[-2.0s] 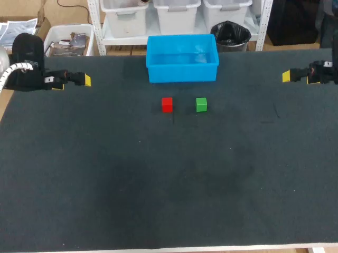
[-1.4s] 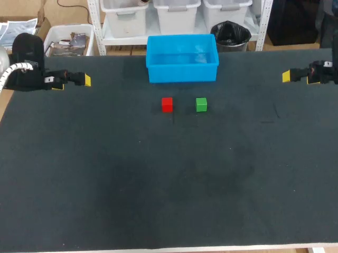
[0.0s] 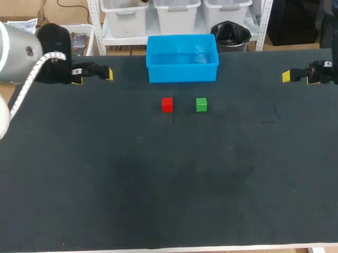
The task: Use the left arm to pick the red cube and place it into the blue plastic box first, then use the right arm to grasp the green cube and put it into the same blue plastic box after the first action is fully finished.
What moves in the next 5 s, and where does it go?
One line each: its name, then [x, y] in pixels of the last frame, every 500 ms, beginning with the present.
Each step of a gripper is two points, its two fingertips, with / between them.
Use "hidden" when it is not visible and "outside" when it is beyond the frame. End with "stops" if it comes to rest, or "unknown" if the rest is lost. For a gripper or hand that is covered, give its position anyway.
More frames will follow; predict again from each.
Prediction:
robot's left gripper: [81, 81]/[109, 78] [101, 81]/[132, 79] [117, 80]/[150, 78] [128, 79]/[161, 78] [138, 81]/[170, 80] [141, 80]/[172, 78] [141, 80]/[172, 78] [142, 84]/[174, 82] [146, 89]/[176, 88] [147, 96]/[176, 96] [147, 104]/[175, 103]

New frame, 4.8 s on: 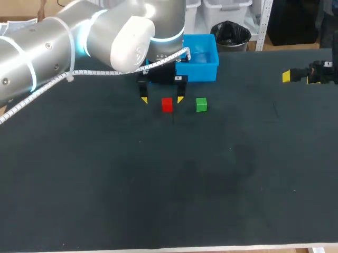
red cube: [167, 105] [165, 105] [163, 104] [162, 90] [161, 70] [163, 48] [167, 38] [171, 44] [176, 55] [181, 65] [181, 65]
robot's left gripper: [146, 101]/[175, 101] [147, 107]/[175, 106] [157, 108]/[167, 108] [155, 93]/[165, 93] [154, 73]/[164, 72] [158, 52]/[168, 49] [162, 42]/[172, 38] [164, 41]/[173, 36] [165, 42]/[173, 36] [156, 45]/[179, 30] [152, 40]/[177, 27]

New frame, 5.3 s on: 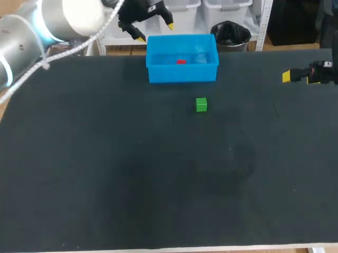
robot's left gripper: [144, 40]/[169, 30] [131, 50]/[157, 45] [120, 69]/[143, 70] [114, 80]/[135, 86] stops
robot's right gripper: [284, 78]/[308, 80] [284, 78]/[308, 80] [284, 78]/[308, 80] [284, 78]/[308, 80] [284, 78]/[308, 80] [280, 76]/[304, 77] [262, 64]/[287, 66] [241, 58]/[269, 59] [230, 60]/[260, 58] [216, 60]/[246, 57] [201, 60]/[231, 56]

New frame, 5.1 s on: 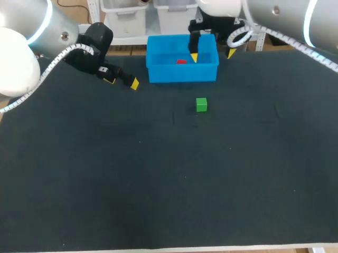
robot's right gripper: [197, 60]/[227, 57] [193, 59]/[223, 55] [192, 59]/[222, 55] [194, 60]/[224, 56] [189, 67]/[220, 62] [187, 76]/[217, 73] [191, 90]/[220, 87] [188, 98]/[216, 94] [188, 105]/[216, 101] [190, 109]/[216, 106] [199, 108]/[208, 107]

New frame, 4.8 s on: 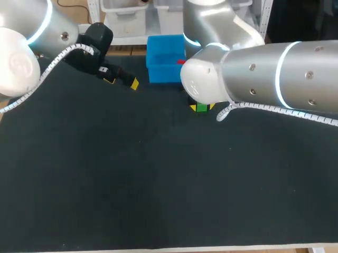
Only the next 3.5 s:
green cube: [202, 105] [206, 101] [209, 85] [213, 67] [215, 56] [213, 48] [209, 41] [207, 35]
robot's right gripper: [196, 109]/[210, 107] [201, 105]/[211, 104] [204, 89]/[214, 87] [208, 71]/[218, 69] [208, 60]/[218, 58] [208, 49]/[217, 47] [204, 41]/[211, 40] [199, 41]/[206, 38]

